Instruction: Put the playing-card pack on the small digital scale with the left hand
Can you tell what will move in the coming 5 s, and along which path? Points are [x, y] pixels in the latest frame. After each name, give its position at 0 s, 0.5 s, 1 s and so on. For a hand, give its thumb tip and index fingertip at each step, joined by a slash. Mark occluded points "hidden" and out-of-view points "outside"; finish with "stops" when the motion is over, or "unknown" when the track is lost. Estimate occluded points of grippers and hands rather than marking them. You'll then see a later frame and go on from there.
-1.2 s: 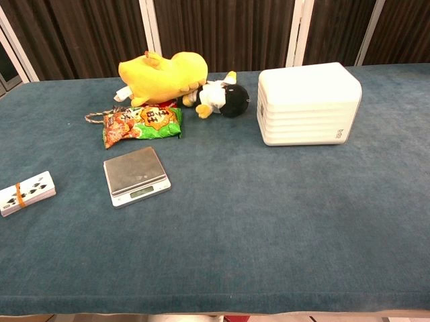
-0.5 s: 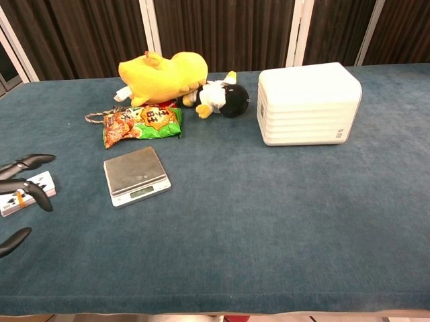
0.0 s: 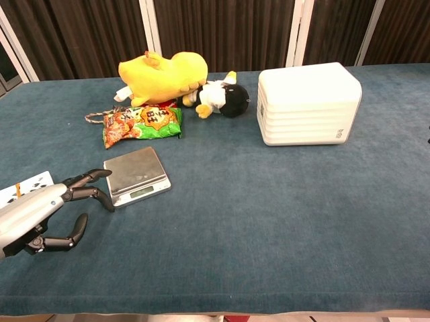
playing-card pack with orange band: [27, 194] [27, 194] [27, 194] [27, 194] [27, 194] [27, 194] [27, 194] [27, 194] [28, 192] [30, 185] [53, 166]
left robot hand: [85, 215]/[113, 210] [89, 209]/[116, 203] [90, 208]/[117, 197] [90, 211]/[119, 198] [90, 215]/[120, 202] [89, 213]/[116, 190] [68, 196]/[85, 142] [20, 211]/[36, 159] [19, 210]/[27, 180] [21, 202]/[32, 172] [46, 183]/[51, 154]

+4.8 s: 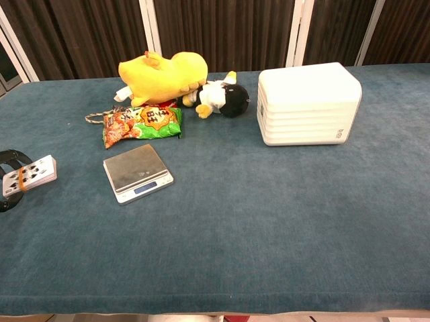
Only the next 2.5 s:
playing-card pack with orange band: [30, 176] [89, 150] [126, 154] [134, 156] [138, 165] [138, 165]
left robot hand: [21, 193]/[31, 163] [82, 167]/[81, 141] [118, 171]/[118, 143] [123, 171]/[133, 136] [119, 168]/[130, 123] outside

